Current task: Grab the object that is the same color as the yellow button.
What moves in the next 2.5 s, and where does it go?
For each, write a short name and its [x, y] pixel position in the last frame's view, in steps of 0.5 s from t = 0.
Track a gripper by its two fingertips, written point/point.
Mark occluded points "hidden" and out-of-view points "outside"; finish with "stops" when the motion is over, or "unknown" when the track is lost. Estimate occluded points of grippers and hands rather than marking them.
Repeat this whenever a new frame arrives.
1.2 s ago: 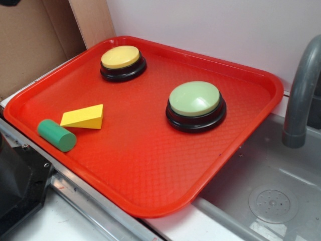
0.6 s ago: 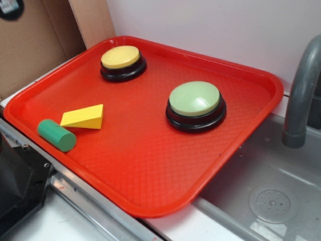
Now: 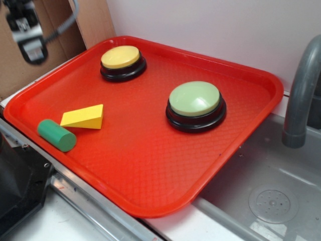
yellow wedge block: [85, 117] [85, 117] [85, 117] [82, 107] [78, 97] [68, 66]
robot's right gripper: [40, 36]/[47, 58] [73, 74]/[75, 101] [93, 101]/[94, 127] [98, 114]/[98, 134] [92, 107]/[96, 124] [79, 67]/[94, 78]

